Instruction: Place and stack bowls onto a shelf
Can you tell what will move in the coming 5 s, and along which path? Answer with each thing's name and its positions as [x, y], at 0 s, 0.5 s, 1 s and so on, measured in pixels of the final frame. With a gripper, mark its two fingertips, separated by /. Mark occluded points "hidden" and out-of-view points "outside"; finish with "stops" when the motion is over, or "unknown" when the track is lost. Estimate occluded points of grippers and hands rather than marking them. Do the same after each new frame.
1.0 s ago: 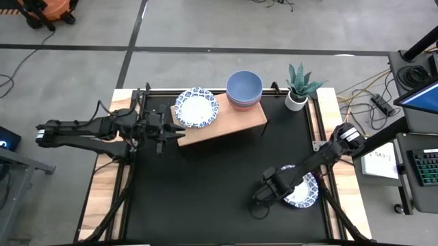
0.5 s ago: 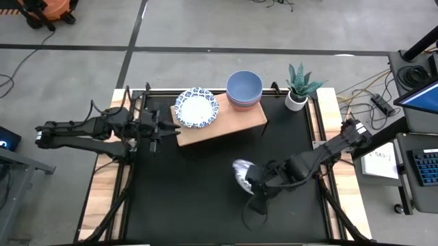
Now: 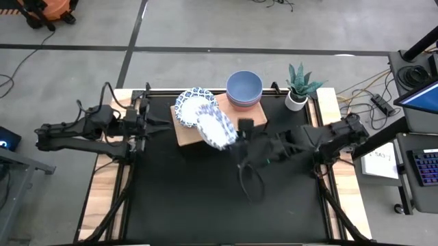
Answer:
blue and white patterned bowl: [216, 127] [204, 100] [200, 99] [198, 104] stops
left gripper: [171, 122]/[171, 128] [165, 121]/[164, 127] [163, 121]/[163, 127] [162, 121]/[162, 128] [163, 121]/[163, 128] [165, 122]/[165, 128] [167, 122]/[167, 128] [168, 122]/[168, 128] [169, 123]/[169, 129] [175, 140]/[173, 144] [172, 145]/[171, 150]
right gripper: [227, 144]/[225, 147] [210, 117]/[210, 120] [205, 112]/[205, 115] [203, 112]/[203, 115] [201, 113]/[202, 117] [200, 116]/[201, 119] [198, 118]/[199, 121] [198, 122]/[199, 123] [196, 123]/[196, 125] [221, 140]/[221, 141] [254, 144]/[254, 145]

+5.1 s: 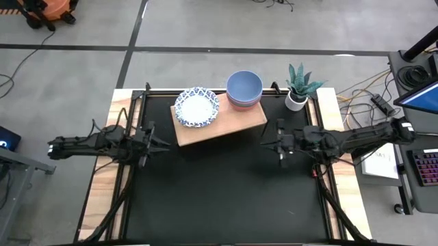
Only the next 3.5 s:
right gripper: [260, 143]/[260, 145] [272, 137]/[272, 139] [279, 144]/[279, 145] [285, 149]/[285, 150] stops

